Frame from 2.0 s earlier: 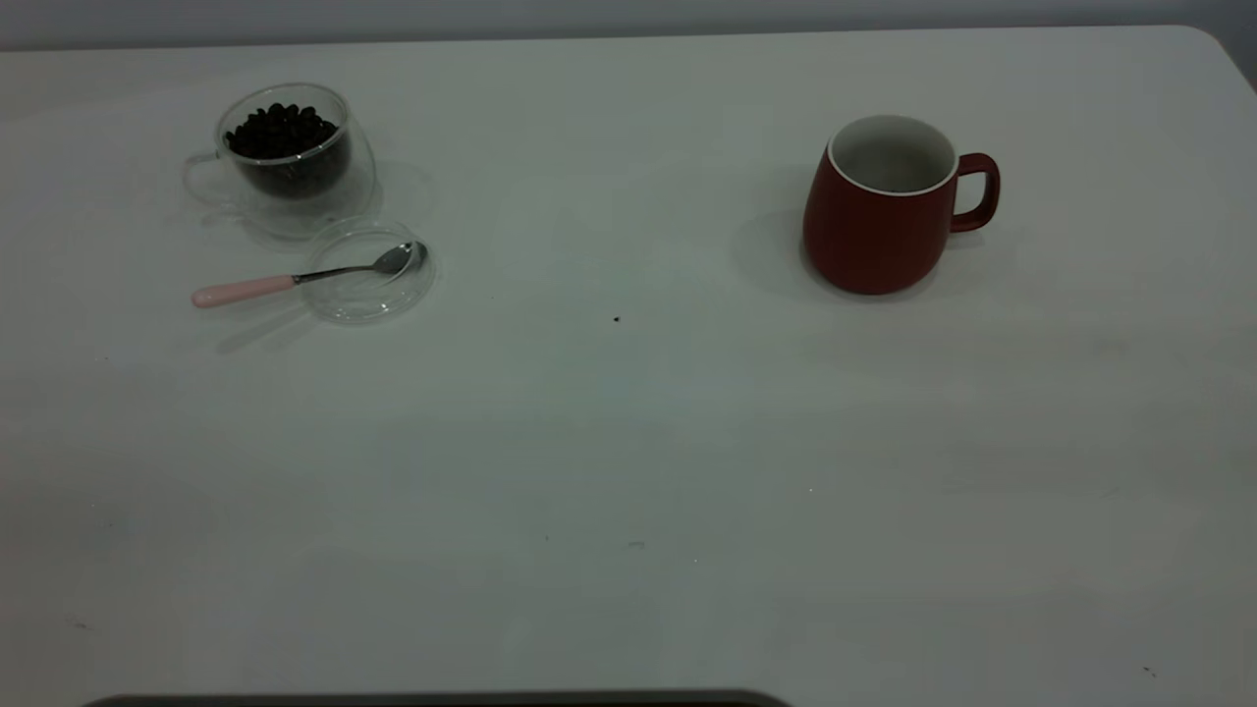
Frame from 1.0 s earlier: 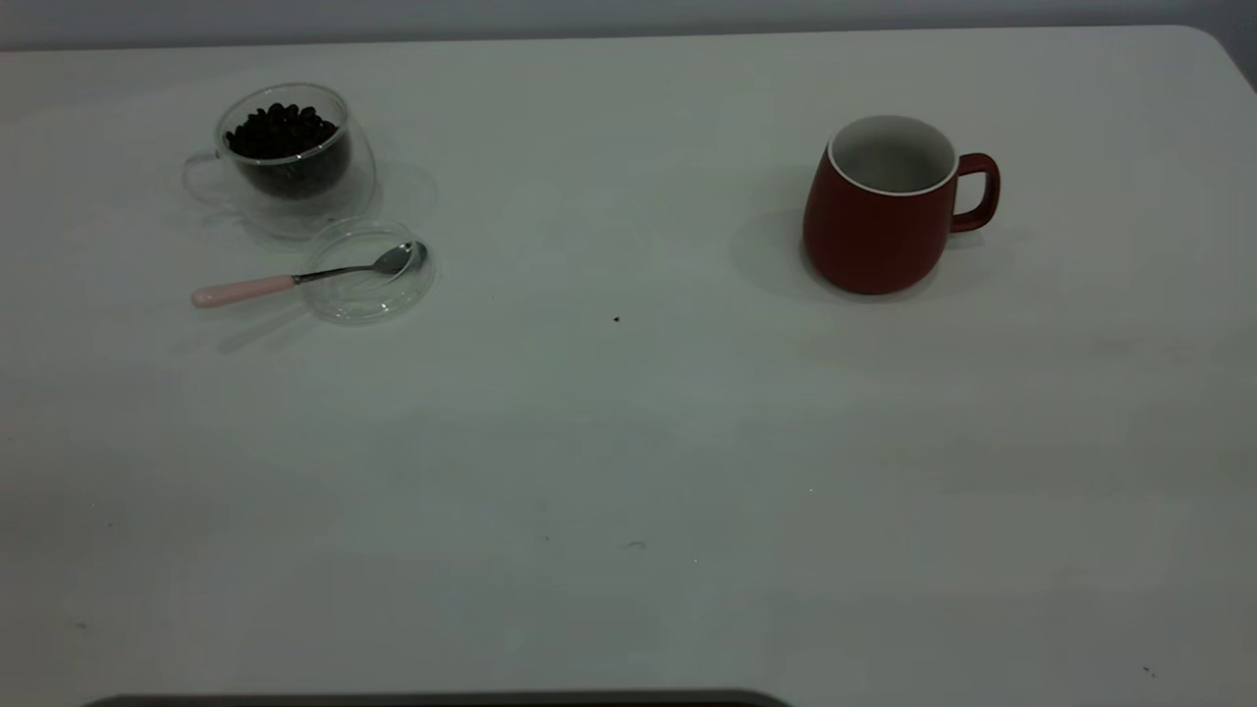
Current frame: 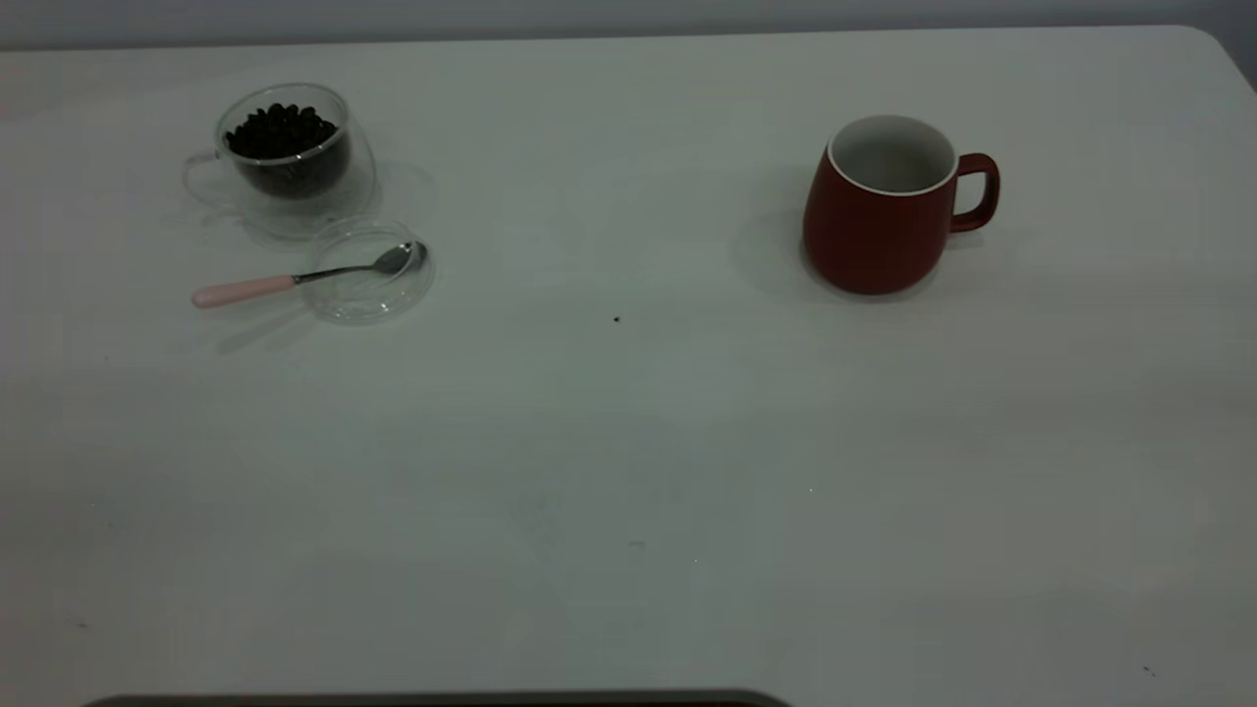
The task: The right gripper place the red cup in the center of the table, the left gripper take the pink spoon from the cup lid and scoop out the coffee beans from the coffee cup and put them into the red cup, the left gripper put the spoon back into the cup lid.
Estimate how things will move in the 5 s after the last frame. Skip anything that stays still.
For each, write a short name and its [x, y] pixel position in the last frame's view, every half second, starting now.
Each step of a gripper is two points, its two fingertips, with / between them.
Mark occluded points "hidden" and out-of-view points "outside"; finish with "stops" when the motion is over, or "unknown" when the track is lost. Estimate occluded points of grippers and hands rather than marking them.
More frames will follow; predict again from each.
red cup: [896, 204] [896, 204] [895, 204] [889, 204] [882, 203] [870, 203] [709, 212] [621, 210] stops
robot's right gripper: outside outside [1255, 59]/outside [1074, 144]/[1107, 88] [1063, 218]/[1068, 155] [957, 226]/[950, 160] [776, 244]/[788, 177] [665, 228]/[707, 171] [752, 42]/[798, 6] outside outside

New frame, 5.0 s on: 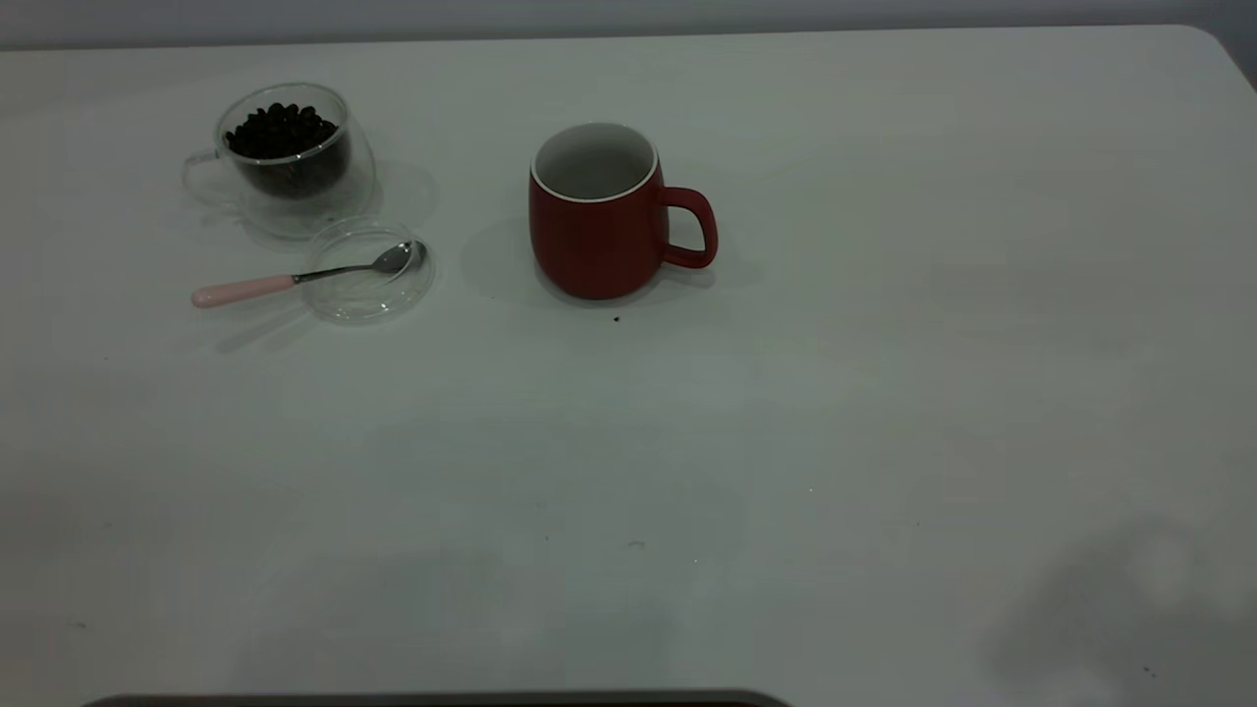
robot's left gripper: outside outside outside outside outside outside outside outside outside outside outside/[34, 101]

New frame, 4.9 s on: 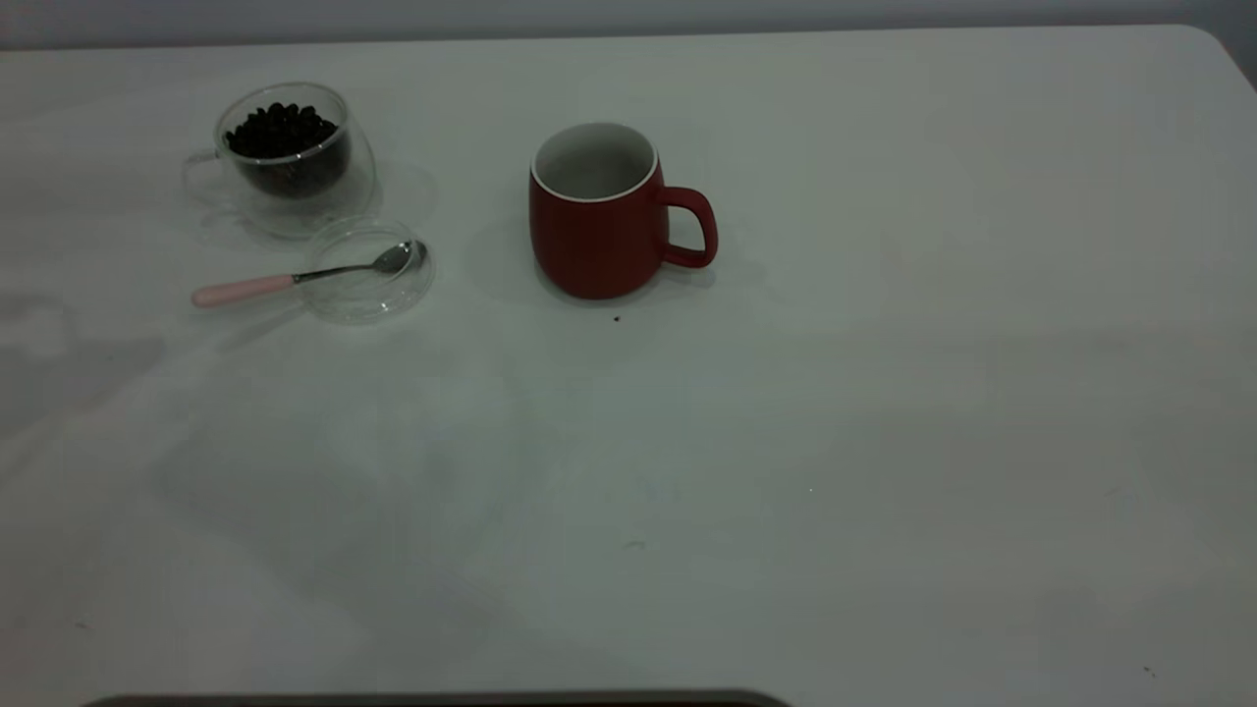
pink-handled spoon: [308, 275] [308, 275] [308, 275] [308, 275] [312, 265] [317, 257] [274, 217] [176, 116] [122, 74] [152, 111] [202, 130]
clear glass cup lid: [367, 273] [367, 273] [367, 273] [367, 273] [369, 271] [374, 268] [387, 265] stops
robot's left gripper: outside [87, 318]/[131, 241] [147, 324]/[175, 248] [216, 318]/[238, 243] [246, 285]/[257, 227] [248, 269]/[252, 254] [210, 263]/[212, 250] [70, 102]/[71, 89] [19, 75]/[26, 67] [89, 96]/[97, 89] [129, 124]/[135, 116]

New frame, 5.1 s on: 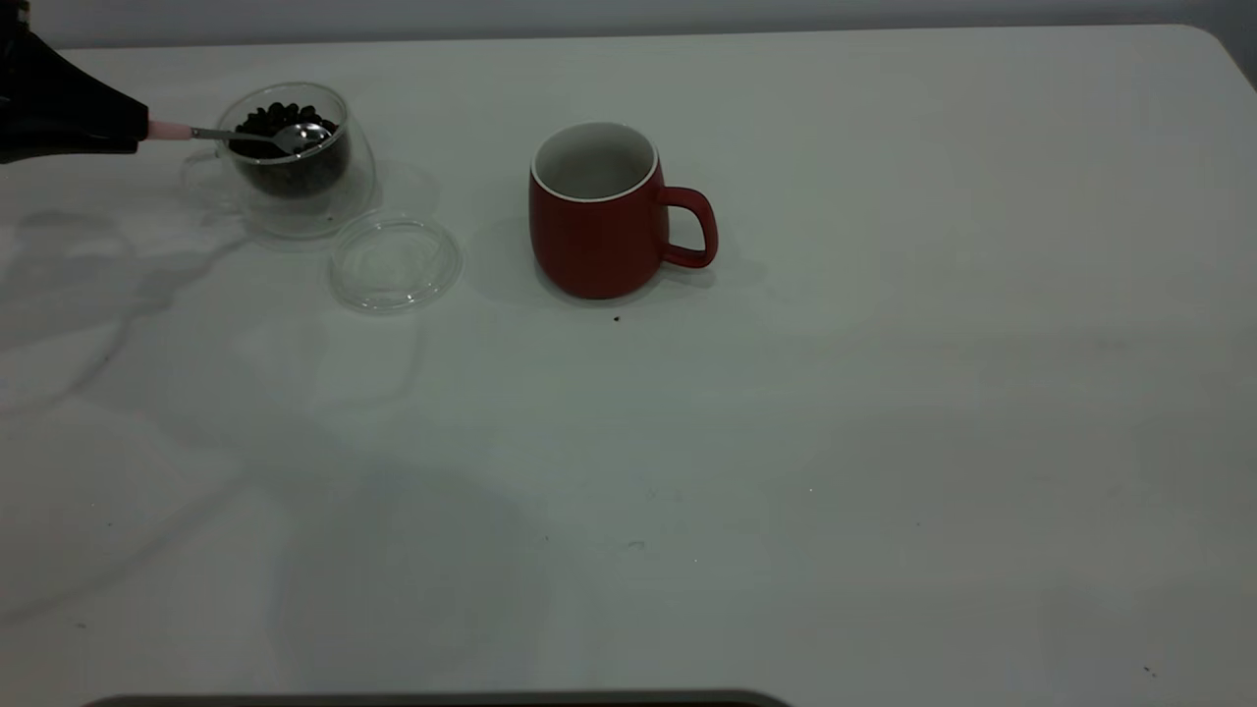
pink-handled spoon: [210, 134] [212, 141] [216, 134] [202, 129] [175, 111] [185, 108] [264, 101] [375, 92] [460, 108] [489, 132] [492, 131]
robot's left gripper: [131, 125]/[137, 116] [133, 133]/[139, 122] [145, 131]/[149, 118] [124, 134]/[126, 119] [85, 121]/[84, 105] [85, 120]/[83, 103] [169, 112]/[169, 95] [298, 99]/[299, 82] [379, 110]/[381, 93] [410, 131]/[413, 117] [415, 132]/[419, 127]

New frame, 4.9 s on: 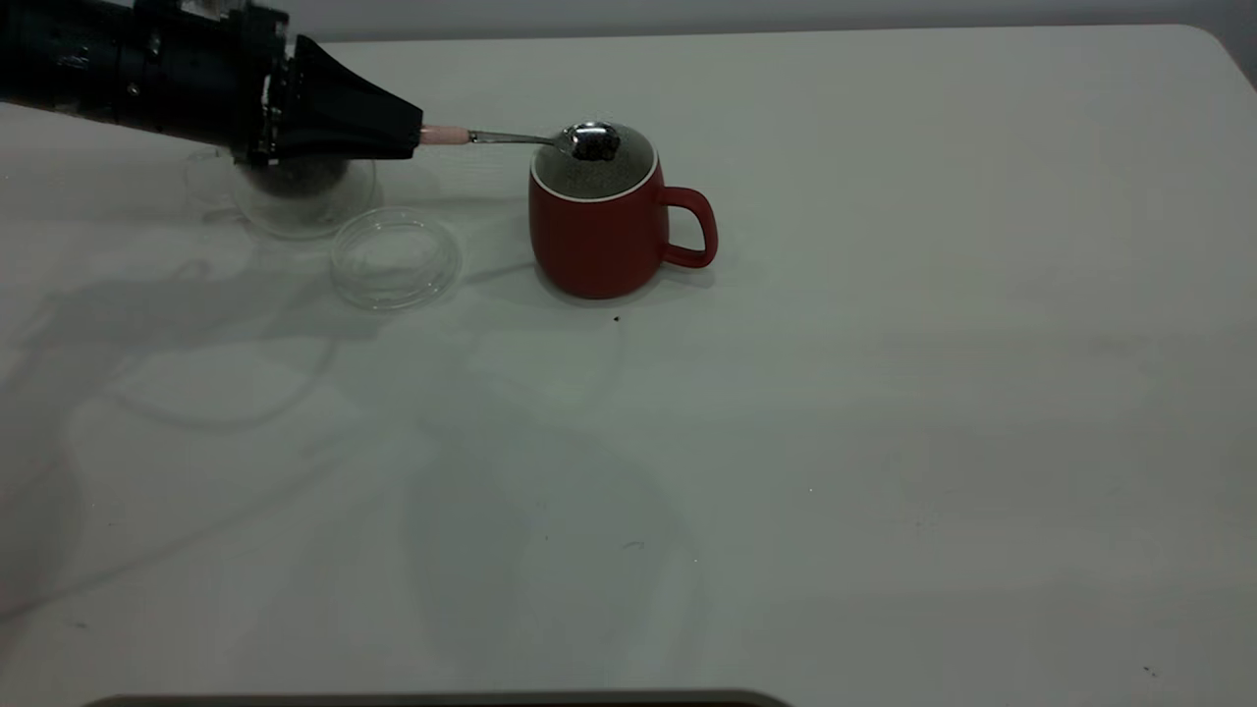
pink-handled spoon: [491, 137] [497, 98] [383, 31] [252, 132] [213, 218] [259, 237] [318, 257] [325, 255] [327, 257] stops
robot's left gripper: [415, 133]/[418, 126] [420, 100]/[423, 97] [285, 32]/[286, 22] [93, 130]/[94, 118] [117, 220]/[120, 208] [171, 244]/[173, 233] [241, 261]/[245, 250] [255, 258]/[260, 248] [250, 270]/[262, 242] [244, 278]/[262, 243] [200, 229]/[224, 195]

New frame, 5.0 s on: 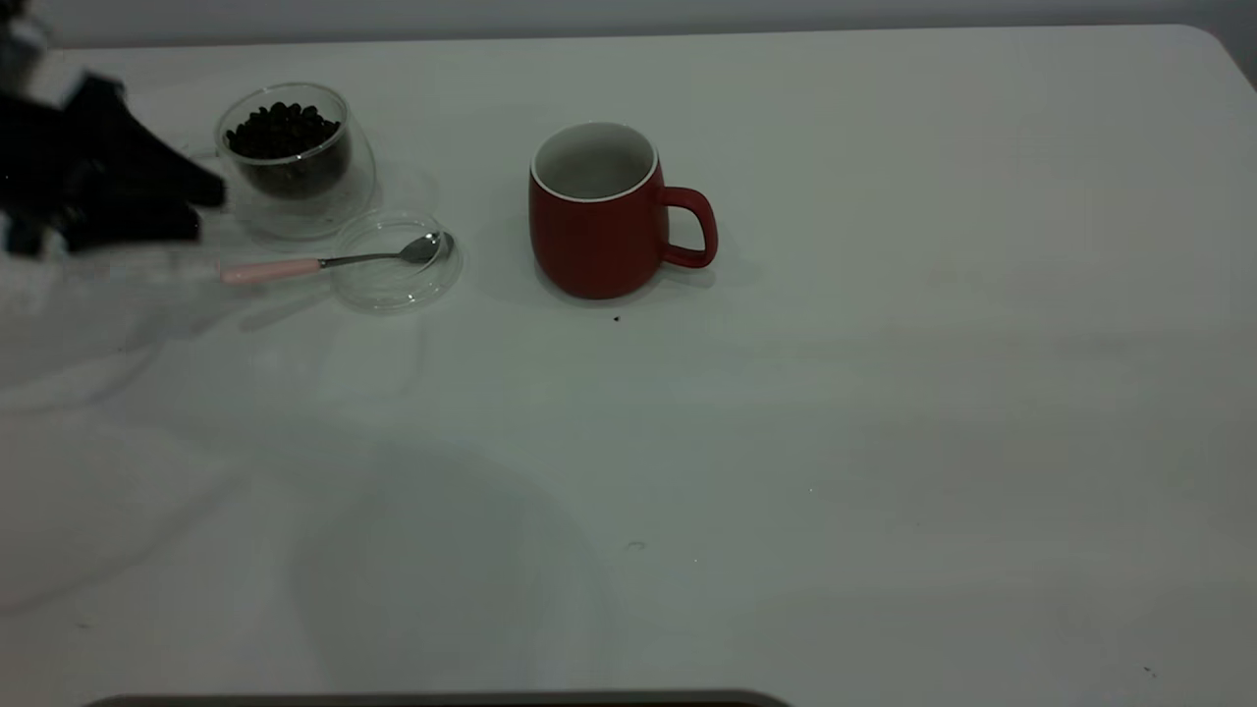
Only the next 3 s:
robot's left gripper: [188, 212]/[213, 178] outside/[12, 90] outside outside outside outside outside

